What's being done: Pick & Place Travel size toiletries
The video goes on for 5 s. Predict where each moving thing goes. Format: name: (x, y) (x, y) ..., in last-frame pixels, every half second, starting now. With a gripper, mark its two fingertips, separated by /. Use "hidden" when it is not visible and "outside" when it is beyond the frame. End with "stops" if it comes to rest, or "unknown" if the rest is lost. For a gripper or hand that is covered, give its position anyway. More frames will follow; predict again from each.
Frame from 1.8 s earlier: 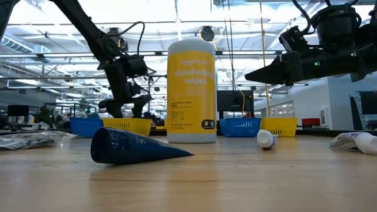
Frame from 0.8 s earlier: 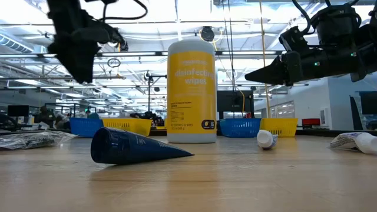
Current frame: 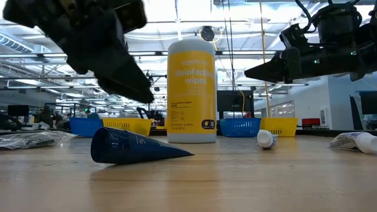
dark blue tube: (135, 147) (135, 147) (135, 147) (150, 135) (164, 124) (182, 108) (203, 86) (224, 64) (258, 65) (288, 70) (280, 83)
robot's left gripper: (156, 100)/(151, 88) (168, 118)/(159, 99) (142, 131)/(150, 122) (135, 161)/(145, 162) (141, 147)/(142, 147) (213, 92)/(213, 85) (227, 68)/(227, 56) (233, 64)/(235, 53) (244, 41)/(243, 17) (214, 47)/(209, 20) (160, 98)/(161, 96)
robot's right gripper: (247, 73)/(248, 74) (246, 68)/(247, 70) (246, 66)/(247, 68) (246, 67)/(247, 69) (246, 65)/(247, 67) (265, 19)/(254, 25) (279, 65)/(256, 49) (250, 60)/(242, 52) (276, 80)/(275, 80) (289, 49)/(289, 49) (284, 80)/(284, 80)

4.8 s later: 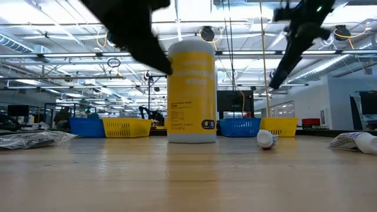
dark blue tube: (285, 68) (273, 104) (271, 102) (273, 111) (270, 118) (273, 126) (274, 127) (276, 128) stops
robot's left gripper: (173, 76)/(171, 69) (148, 103)/(155, 106) (144, 101)/(152, 104) (148, 100)/(156, 102) (150, 102)/(159, 103) (153, 101)/(161, 102) (153, 101)/(161, 102) (153, 101)/(161, 102) (152, 95)/(161, 95) (183, 90)/(193, 86) (253, 122)/(274, 120)
robot's right gripper: (286, 63)/(286, 62) (274, 97)/(274, 97) (272, 93)/(272, 92) (274, 105)/(274, 105) (272, 110)/(272, 110) (267, 112)/(265, 112) (264, 116)/(262, 115) (259, 91)/(259, 91) (273, 96)/(272, 97) (283, 102)/(279, 101) (281, 99)/(277, 99)

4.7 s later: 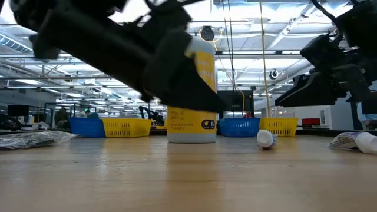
small white toothpaste tube: (267, 139) (270, 140) (266, 127) (261, 114) (227, 97) (109, 83) (81, 109) (88, 117) (94, 126) hidden hidden
robot's left gripper: (213, 106)/(226, 107) (258, 133)/(282, 134) (244, 138)/(267, 137) (262, 139)/(267, 139) (230, 84)/(235, 84) (70, 85)/(67, 86) (72, 101)/(75, 104) (85, 117)/(89, 118) (94, 123)/(98, 124) (97, 117)/(105, 119) (78, 109)/(84, 110)

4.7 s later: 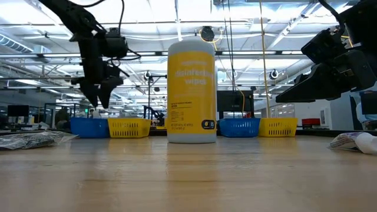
round black item in clear plastic bag: (33, 140) (33, 140) (33, 140) (33, 140) (33, 140) (33, 140) (33, 140) (33, 140) (30, 139) (81, 127) (151, 111)
robot's left gripper: (97, 108)/(106, 109) (83, 110)/(83, 110) (73, 117)/(74, 117) (81, 122)/(81, 122) (87, 109)/(87, 109) (129, 80)/(129, 80) (103, 92)/(102, 92) (45, 132)/(54, 132) (41, 140)/(45, 139) (85, 117)/(85, 117) (148, 71)/(148, 71)
robot's right gripper: (282, 95)/(278, 97) (282, 95)/(278, 97) (282, 95)/(278, 97) (283, 95)/(278, 97) (283, 95)/(278, 97) (280, 76)/(275, 80) (279, 62)/(273, 66) (275, 76)/(270, 79) (275, 76)/(271, 79) (276, 72)/(271, 76) (260, 84)/(255, 88)

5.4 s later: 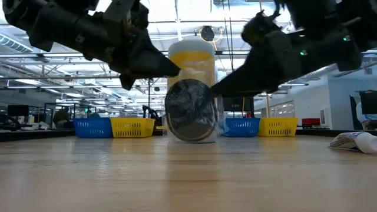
round black item in clear plastic bag: (192, 109) (193, 111) (244, 90) (243, 96) (238, 108) (238, 117) (239, 125) stops
robot's left gripper: (180, 71)/(180, 71) (188, 68)/(188, 67) (157, 68)/(157, 59) (148, 91)/(150, 88) stops
robot's right gripper: (217, 92)/(217, 96) (209, 89)/(208, 90) (258, 72)/(258, 73) (246, 72)/(246, 72) (241, 98)/(241, 98) (243, 106)/(243, 107) (242, 97)/(247, 99) (248, 108)/(249, 108) (245, 116)/(245, 116) (247, 91)/(247, 91) (273, 72)/(273, 72)

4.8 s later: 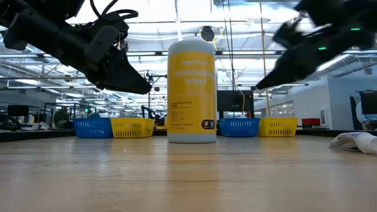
robot's left gripper: (150, 91)/(152, 88) (126, 96)/(123, 97) outside outside outside outside outside outside outside outside outside
robot's right gripper: (259, 85)/(259, 85) (280, 76)/(280, 76) (272, 83)/(272, 83) (270, 80)/(270, 80) (269, 81)/(269, 81) (270, 81)/(270, 81) (270, 81)/(270, 81) (270, 82)/(270, 82) (270, 82)/(270, 82) (273, 81)/(272, 81) (275, 81)/(274, 81)

